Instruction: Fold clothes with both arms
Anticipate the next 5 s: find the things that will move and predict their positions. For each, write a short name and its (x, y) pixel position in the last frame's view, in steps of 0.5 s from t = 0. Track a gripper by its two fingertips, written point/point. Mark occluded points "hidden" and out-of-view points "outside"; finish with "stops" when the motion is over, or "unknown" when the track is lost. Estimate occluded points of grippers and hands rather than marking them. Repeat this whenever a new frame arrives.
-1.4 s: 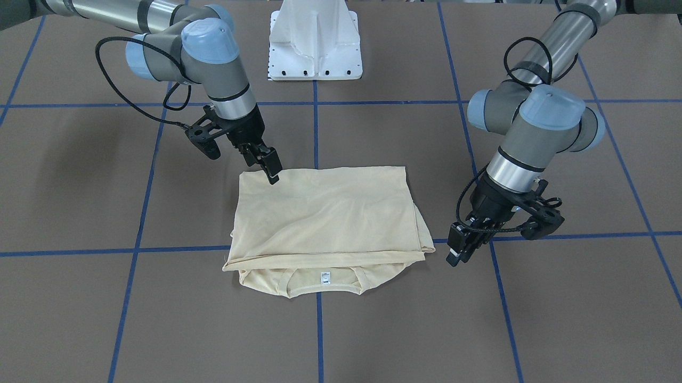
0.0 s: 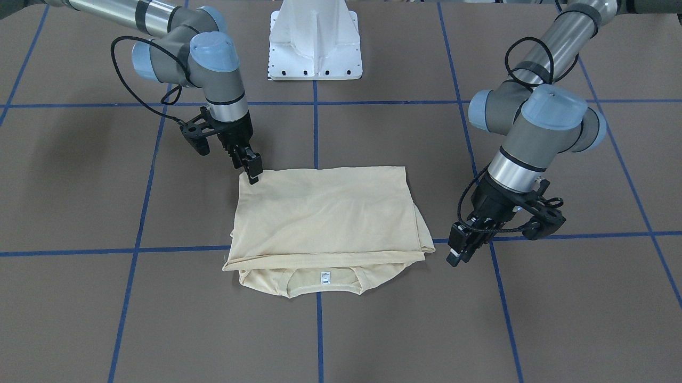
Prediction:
cream T-shirt: (326, 228) (318, 212) (309, 197) (302, 183) (298, 173) (295, 163) stops
robot's left gripper: (462, 261)/(451, 264) (461, 260)/(450, 263) (447, 241)/(435, 243) (430, 209)/(409, 210) (428, 179)/(402, 179) (418, 155)/(392, 156) (397, 144)/(376, 146) (392, 148)/(373, 151) (391, 152)/(377, 154) stops
robot's right gripper: (252, 183)/(241, 172) (243, 178)/(243, 177) (240, 135)/(240, 135) (253, 87)/(253, 86) (259, 73)/(255, 69) (261, 88)/(244, 73) (250, 121)/(226, 102) (249, 128)/(225, 109) (248, 129)/(225, 110) stops

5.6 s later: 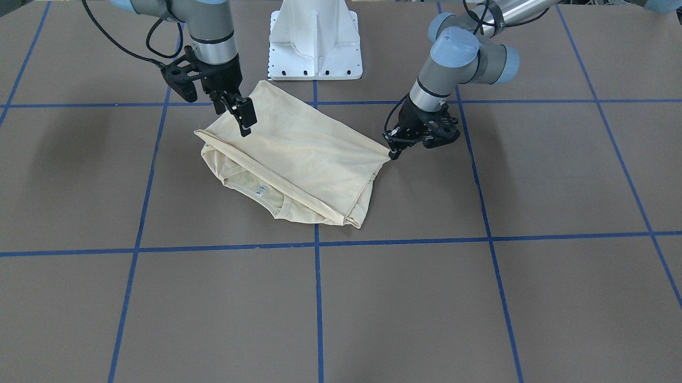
cream T-shirt: (295, 160) (310, 178) (325, 196) (333, 207) stops
robot's left gripper: (390, 157)/(390, 157) (395, 191)/(395, 191) (405, 260)/(405, 260) (409, 283)/(400, 284) (423, 266)/(400, 267) (443, 231)/(422, 230) (466, 206)/(445, 204) stops
robot's right gripper: (246, 135)/(223, 115) (246, 136)/(223, 116) (242, 142)/(219, 122) (257, 161)/(234, 142) (272, 218)/(248, 197) (299, 261)/(268, 242) (305, 264)/(270, 258) (312, 269)/(287, 268) (309, 276)/(286, 276) (309, 282)/(290, 282) (306, 287)/(297, 287)

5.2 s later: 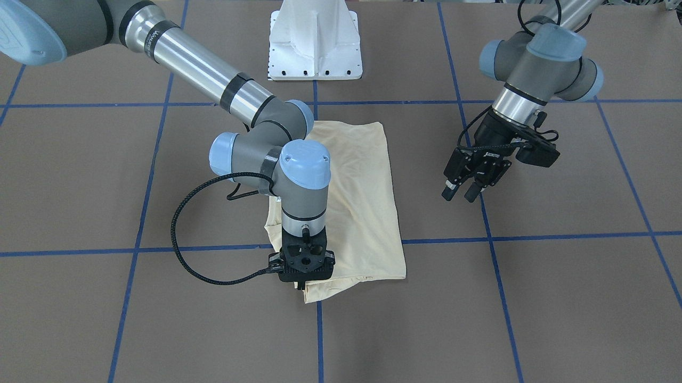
robot's left gripper: (467, 201)/(445, 199) (465, 201)/(444, 199) (464, 201)/(443, 199) (464, 200)/(443, 198) (461, 195)/(439, 193) (457, 189)/(435, 187) stops
robot's right gripper: (301, 288)/(301, 288) (289, 295)/(289, 295) (278, 295)/(278, 295) (291, 288)/(270, 291) (279, 223)/(254, 220) (281, 156)/(265, 147) (282, 136)/(272, 125) (284, 134)/(274, 125) (288, 138)/(278, 128) (292, 142)/(282, 132) (290, 142)/(285, 137)

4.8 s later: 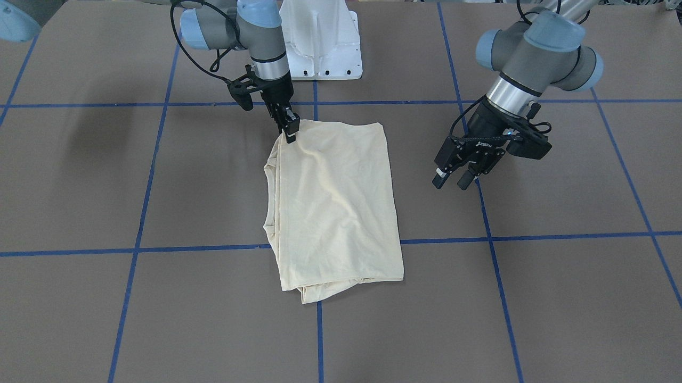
cream T-shirt: (332, 209) (331, 205) (330, 202) (328, 199) (326, 197) (326, 196) (325, 196) (325, 196) (325, 195) (325, 194) (324, 179)
robot's left gripper: (459, 189)/(436, 187) (459, 188)/(435, 187) (457, 184)/(433, 181) (440, 172)/(420, 172) (400, 137)/(385, 141) (387, 126)/(374, 133) (377, 120)/(365, 127) (376, 119)/(364, 126) (373, 119)/(363, 125) (365, 119)/(365, 119) (359, 99)/(359, 99)
robot's right gripper: (292, 143)/(283, 135) (288, 139)/(287, 138) (283, 132)/(282, 131) (282, 129)/(281, 129) (281, 126)/(280, 125) (280, 125)/(279, 124) (281, 125)/(280, 124) (282, 124)/(281, 123) (282, 124)/(281, 123) (282, 122)/(281, 121) (284, 109)/(284, 108)

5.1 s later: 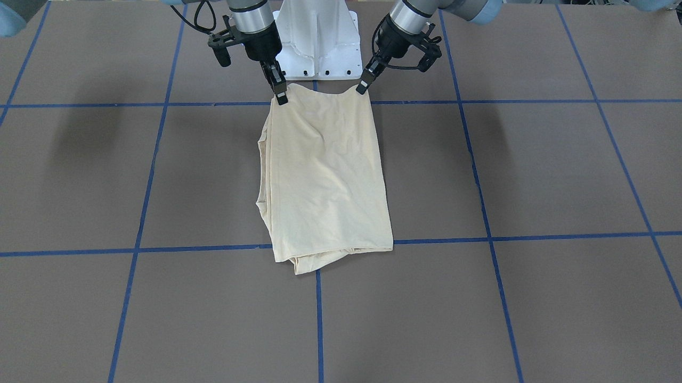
cream T-shirt: (324, 177) (322, 171) (321, 182) (323, 199) (325, 205) (328, 212) (328, 218) stops
robot's left gripper: (359, 96)/(358, 96) (356, 81)/(355, 81) (365, 122)/(365, 122) (374, 171)/(374, 172) (380, 205)/(380, 206) (386, 229)/(385, 229) (390, 256)/(389, 260) (418, 284)/(412, 297) (442, 273)/(431, 283) (528, 227)/(501, 226) outside/(658, 182)
robot's right gripper: (284, 105)/(283, 104) (272, 97)/(271, 95) (276, 144)/(275, 142) (286, 186)/(285, 185) (287, 216)/(286, 214) (287, 229)/(286, 228) (292, 268)/(284, 251) (279, 299)/(261, 262) (224, 305)/(198, 273) (62, 300)/(20, 286) outside

